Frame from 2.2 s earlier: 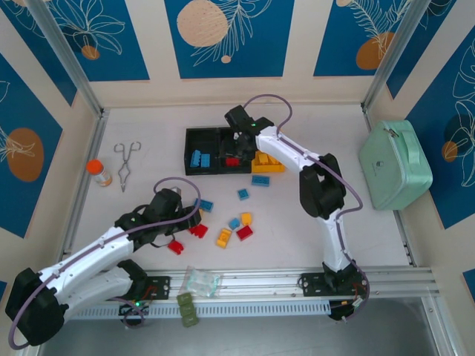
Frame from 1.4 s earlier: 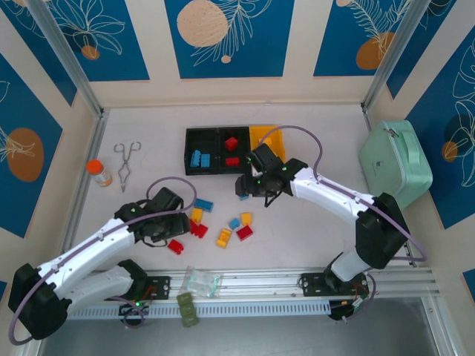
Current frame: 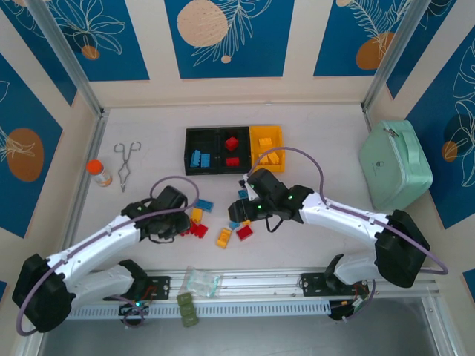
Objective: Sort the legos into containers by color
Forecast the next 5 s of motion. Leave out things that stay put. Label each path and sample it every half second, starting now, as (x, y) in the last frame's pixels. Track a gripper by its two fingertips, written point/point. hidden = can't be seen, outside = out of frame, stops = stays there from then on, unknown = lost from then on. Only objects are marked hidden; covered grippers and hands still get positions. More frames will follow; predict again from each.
red lego brick: (183, 231) (208, 197) (233, 170) (240, 161) hidden (241, 152) (241, 152) (241, 152) (241, 152) (241, 152) hidden
robot's left gripper: (178, 228)/(185, 225) (203, 193)/(210, 192) (231, 165)/(237, 165) (237, 158)/(244, 158) (236, 156)/(247, 154) (225, 162)/(239, 160) (206, 189)/(221, 187) (192, 201)/(208, 198) (189, 208)/(205, 205) (189, 209)/(205, 205) (176, 218)/(192, 212)
robot's right gripper: (232, 214)/(245, 211) (246, 204)/(260, 204) (259, 204)/(272, 205) (267, 205)/(280, 207) (267, 205)/(280, 207) (265, 201)/(283, 204) (258, 187)/(283, 190) (251, 181)/(273, 183) (253, 182)/(272, 183) (253, 183)/(268, 183) (237, 175)/(252, 174)

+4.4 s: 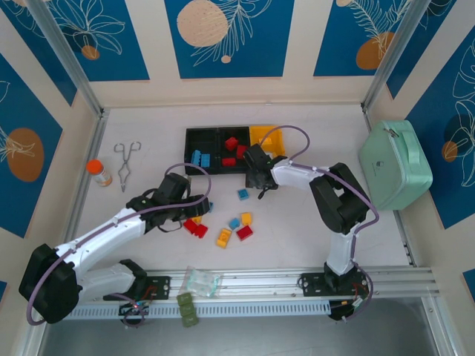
robot's left gripper: (189, 208)/(205, 205) (180, 215)/(196, 209) (168, 228)/(183, 220) (167, 230)/(182, 222) (167, 230)/(182, 222) (167, 230)/(182, 222) (171, 232)/(186, 224) (179, 230)/(196, 224) (180, 228)/(195, 223) (176, 230)/(187, 226) (178, 229)/(186, 227)
robot's right gripper: (254, 182)/(269, 182) (242, 178)/(257, 178) (212, 165)/(227, 163) (198, 161)/(212, 158) (194, 160)/(212, 157) (195, 161)/(214, 158) (207, 166)/(227, 162) (235, 188)/(255, 186) (240, 191)/(260, 191) (237, 192)/(257, 192) (233, 213)/(251, 212)

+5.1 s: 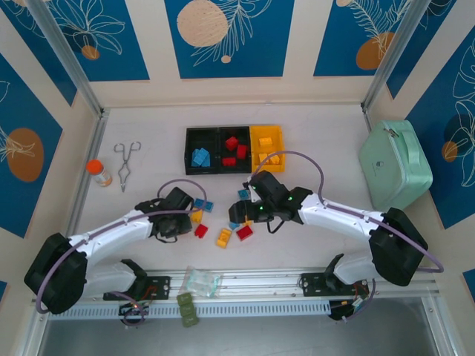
robot's left gripper: (178, 228)/(186, 226) (191, 198)/(198, 196) (221, 162)/(228, 162) (236, 147)/(243, 147) (229, 146)/(236, 146) (226, 146)/(237, 147) (220, 155)/(232, 155) (198, 195)/(212, 195) (185, 209)/(200, 207) (184, 211)/(199, 208) (177, 219)/(191, 214)
robot's right gripper: (233, 216)/(250, 214) (241, 207)/(257, 207) (264, 199)/(281, 204) (270, 204)/(286, 209) (270, 204)/(287, 210) (270, 204)/(287, 209) (265, 210)/(283, 214) (247, 197)/(265, 198) (238, 194)/(253, 193) (238, 191)/(244, 190) (215, 157)/(221, 156)

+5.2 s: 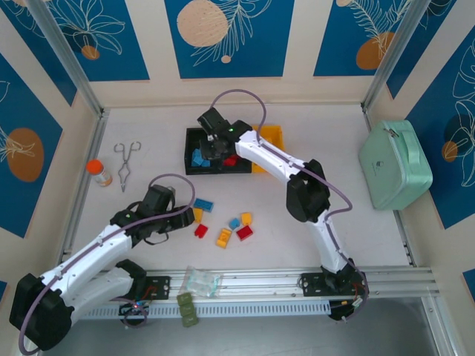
yellow lego brick: (197, 215) (197, 215) (197, 215) (197, 215) (197, 215) (196, 215) (196, 213) (198, 204) (228, 174) hidden hidden
robot's left gripper: (176, 220)/(190, 215) (175, 223)/(189, 218) (175, 224)/(189, 219) (176, 225)/(190, 220) (182, 219)/(197, 215) (188, 214)/(204, 213) (192, 213)/(199, 213) (196, 201)/(203, 201) (228, 169)/(235, 169) (253, 144)/(259, 144) (262, 143)/(268, 144)
robot's right gripper: (209, 153)/(215, 152) (205, 145)/(211, 144) (203, 145)/(216, 144) (206, 152)/(219, 150) (230, 178)/(245, 177) (255, 208)/(270, 208) (252, 220)/(265, 220) (249, 219)/(261, 219) (272, 210)/(284, 214) (282, 215)/(294, 220) (284, 216)/(296, 222)

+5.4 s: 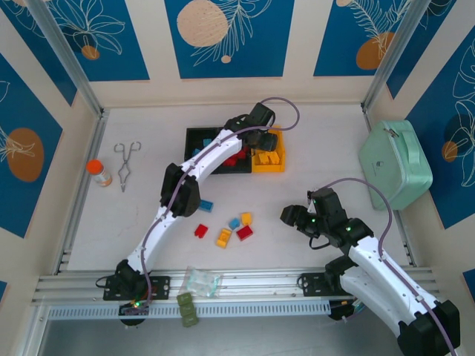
small yellow lego brick: (246, 219) (246, 219) (246, 219) (246, 219) (246, 219) (247, 219) (253, 212) (262, 181) (265, 154) (261, 143) (259, 146)
robot's left gripper: (260, 142)/(272, 145) (255, 142)/(268, 145) (229, 168)/(243, 171) (191, 201)/(206, 201) (184, 215)/(199, 213) (189, 218)/(202, 215) (195, 217)/(208, 214) (205, 210)/(218, 206) (213, 202)/(225, 200) stops
robot's right gripper: (284, 215)/(296, 222) (284, 216)/(296, 222) (272, 214)/(288, 219) (248, 212)/(266, 214) (240, 212)/(257, 212) (245, 215)/(256, 216) (251, 209)/(258, 209) (262, 175)/(269, 176) (267, 150)/(274, 152) (262, 139)/(269, 140) (259, 142)/(271, 144)

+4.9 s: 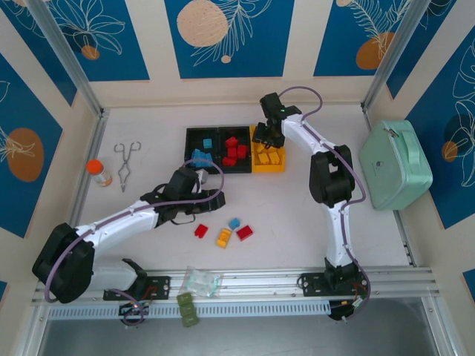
long blue lego brick: hidden hidden (203, 205) (204, 205) (205, 205) (204, 202) (201, 170) (202, 153) (203, 146) (202, 148) hidden
robot's left gripper: (212, 203)/(224, 200) (197, 209)/(213, 206) (191, 213)/(210, 206) (198, 207)/(215, 196) (202, 210)/(212, 204) (205, 206)/(212, 203) (197, 170)/(204, 168) (202, 149)/(208, 148) (201, 146)/(208, 145) (198, 147)/(210, 147) (195, 149)/(208, 148)
robot's right gripper: (259, 141)/(271, 144) (263, 142)/(276, 145) (262, 175)/(276, 177) (270, 194)/(284, 197) (272, 197)/(286, 200) (262, 198)/(275, 200) (248, 206)/(260, 207) stops

